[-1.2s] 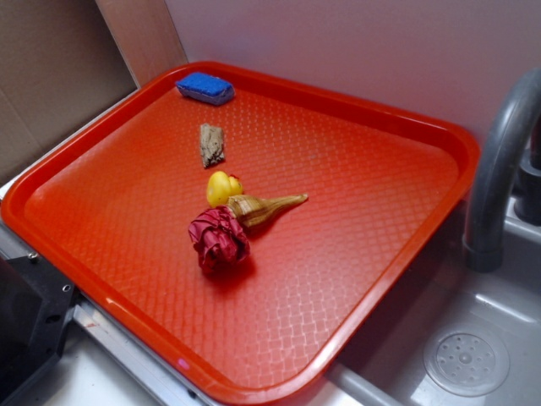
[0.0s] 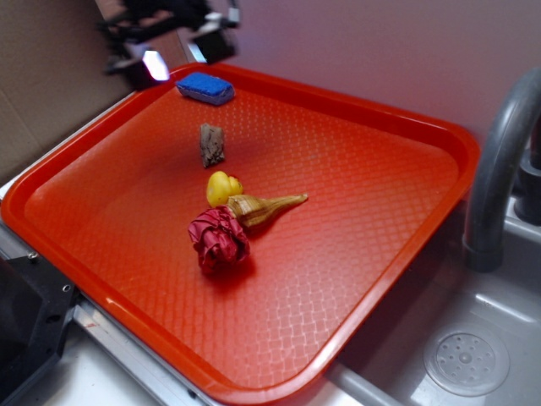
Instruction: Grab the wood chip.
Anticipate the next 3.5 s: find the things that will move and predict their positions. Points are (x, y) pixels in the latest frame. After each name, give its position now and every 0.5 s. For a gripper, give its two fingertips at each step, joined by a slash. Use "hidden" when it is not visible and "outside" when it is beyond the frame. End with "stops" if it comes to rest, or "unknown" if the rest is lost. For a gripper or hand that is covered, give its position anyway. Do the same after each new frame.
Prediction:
wood chip: (212, 145) (212, 145) (212, 145) (216, 144) (226, 142) (198, 122) (143, 90) (88, 59)
robot's right gripper: (168, 75)/(223, 52) (202, 109)/(256, 96) (190, 144)/(245, 139) (184, 146)/(238, 143) (211, 146)/(249, 145) (216, 145)/(245, 145) (190, 140)/(218, 143) (107, 57)/(126, 58)

